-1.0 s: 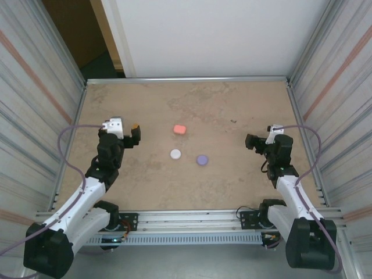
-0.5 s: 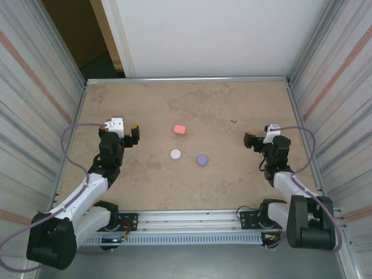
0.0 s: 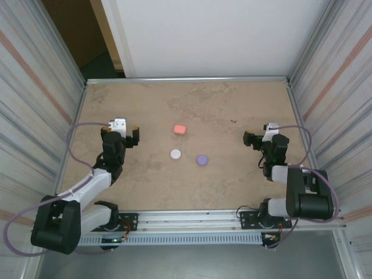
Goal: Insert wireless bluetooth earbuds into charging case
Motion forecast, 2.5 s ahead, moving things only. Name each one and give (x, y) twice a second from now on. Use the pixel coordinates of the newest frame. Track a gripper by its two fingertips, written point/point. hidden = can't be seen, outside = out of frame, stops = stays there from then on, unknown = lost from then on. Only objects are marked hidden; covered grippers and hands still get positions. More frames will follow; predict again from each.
robot's left gripper: (112, 126)/(134, 126) (112, 126)/(133, 127) (113, 127)/(134, 128) (116, 130)/(136, 133) (115, 133)/(134, 135) (114, 126)/(134, 128)

